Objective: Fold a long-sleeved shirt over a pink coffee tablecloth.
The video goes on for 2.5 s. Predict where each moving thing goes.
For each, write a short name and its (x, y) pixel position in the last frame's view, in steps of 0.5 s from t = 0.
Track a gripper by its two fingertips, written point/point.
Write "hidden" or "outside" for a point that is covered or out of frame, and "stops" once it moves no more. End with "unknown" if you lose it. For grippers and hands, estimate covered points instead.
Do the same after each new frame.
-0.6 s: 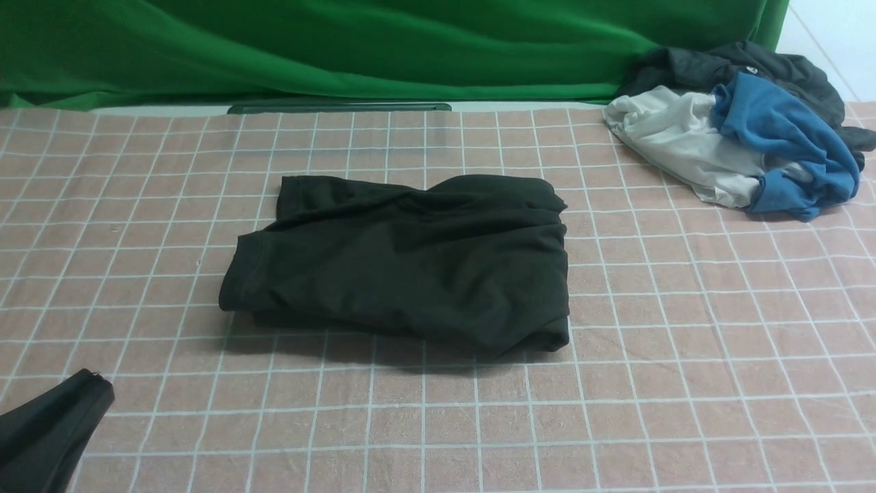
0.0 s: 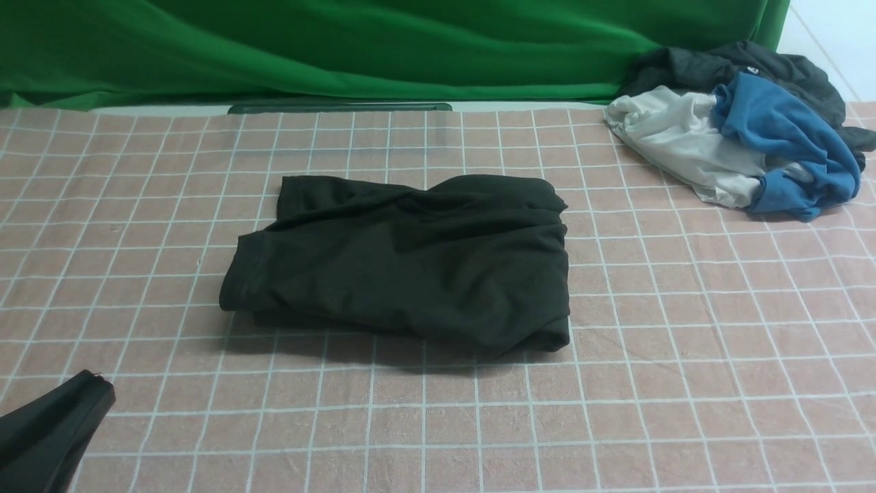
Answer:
robot's left gripper: (95, 391)/(98, 393) (95, 391)/(98, 393) (14, 376)/(17, 376) (64, 422)/(67, 422) stops

